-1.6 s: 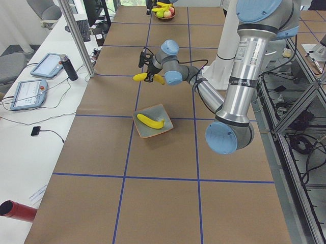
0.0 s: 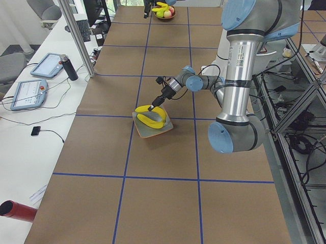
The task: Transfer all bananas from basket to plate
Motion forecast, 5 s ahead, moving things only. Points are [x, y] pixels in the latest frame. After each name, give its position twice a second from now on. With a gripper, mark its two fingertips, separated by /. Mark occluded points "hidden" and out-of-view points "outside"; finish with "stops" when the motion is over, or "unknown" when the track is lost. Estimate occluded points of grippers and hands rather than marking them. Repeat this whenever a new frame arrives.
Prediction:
robot's left gripper: [148, 111]/[150, 111] [151, 113]/[152, 113] [152, 112]/[153, 112] [153, 109]/[156, 109] [154, 106]/[158, 106] [156, 91]/[161, 90] [150, 82]/[157, 81] [150, 81]/[157, 78] [150, 82]/[156, 79] [149, 85]/[155, 81] [148, 85]/[154, 81]
robot's right gripper: [145, 19]/[147, 17] [145, 19]/[147, 18] [146, 19]/[147, 18] [146, 19]/[147, 18] [145, 19]/[147, 18] [146, 18]/[147, 17] [150, 15]/[150, 12] [156, 9]/[154, 5] [162, 4]/outside [165, 4]/outside [167, 8]/[164, 3]

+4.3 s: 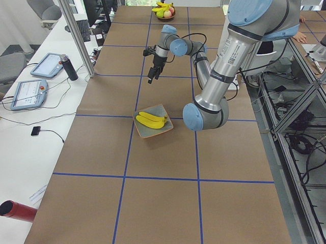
robot's right gripper: [164, 3]/outside [167, 6]/[164, 1] [168, 9]/[165, 5] [169, 10]/[166, 6] [170, 10]/[168, 7] [170, 9]/[168, 7] [169, 8]/[168, 6] [169, 5]/[167, 3] [166, 1]/outside outside [149, 2]/outside

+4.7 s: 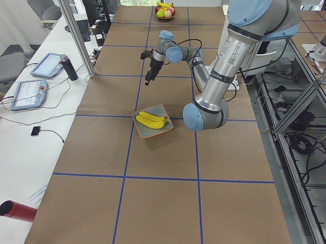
yellow banana: hidden hidden [134, 11] [138, 23] [142, 32] [146, 40] [148, 44] stops
robot's left gripper: [146, 85]/[152, 81] [146, 82]/[150, 76] [148, 73]/[150, 63] [151, 62]/[154, 51] [153, 58]/[156, 46] [154, 54]/[157, 42] [154, 50]/[157, 38] [153, 50]/[155, 37] [151, 51]/[153, 38] stops
robot's right gripper: outside [147, 5]/[146, 3] [145, 13]/[145, 12] [149, 24]/[148, 23] [156, 33]/[153, 32] [161, 38]/[158, 38] [164, 44]/[162, 44] stops

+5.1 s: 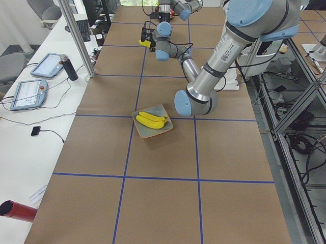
yellow banana: [150, 44] [150, 43] [150, 45] [149, 47] [149, 52] [149, 64] [149, 77] [149, 84] hidden hidden hidden
robot's left gripper: [150, 49]/[151, 39] [150, 48]/[150, 42] [150, 48]/[150, 42] [150, 49]/[150, 44] [148, 54]/[148, 49] [142, 66]/[143, 61] [143, 83]/[144, 78] [144, 94]/[146, 89] [138, 113]/[140, 108] [138, 121]/[140, 116] [139, 124]/[142, 119]
robot's right gripper: [166, 43]/[163, 43] [166, 43]/[163, 43] [167, 42]/[163, 42] [166, 38]/[160, 38] [159, 30]/[154, 29] [148, 20]/[147, 18] [145, 19]/[146, 15] [146, 20]/[147, 16] [146, 22]/[147, 16] stops

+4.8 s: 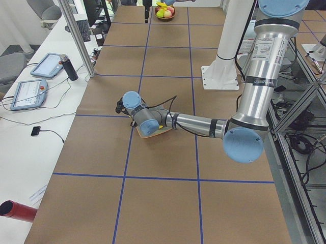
robot's left gripper: [138, 123]/[141, 117] [141, 127]/[143, 122] [144, 128]/[146, 122] [145, 128]/[147, 123] [143, 129]/[147, 118] [136, 122]/[142, 109] [126, 110]/[131, 97] [124, 105]/[130, 93] [123, 104]/[128, 92] [123, 103]/[128, 90] [122, 101]/[128, 89]
robot's right gripper: [147, 23]/[148, 18] [147, 24]/[148, 18] [148, 24]/[149, 19] [148, 24]/[149, 19] [148, 24]/[149, 19] [148, 23]/[149, 17] [150, 11]/[149, 5] outside outside [163, 1]/outside [162, 2]/outside

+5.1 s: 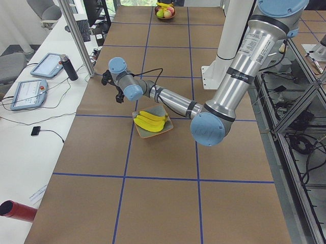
curved golden banana: [165, 5] [165, 5] [165, 5] [165, 5] [165, 5] [164, 3] [163, 2] hidden hidden [138, 8] [141, 17]
robot's right gripper: [161, 3]/outside [160, 4]/outside [160, 6]/outside [161, 7]/[162, 1] [161, 7]/[162, 2] [160, 5]/[161, 3] [158, 3]/[158, 0] outside outside [130, 7]/[132, 5] [129, 16]/[131, 14]

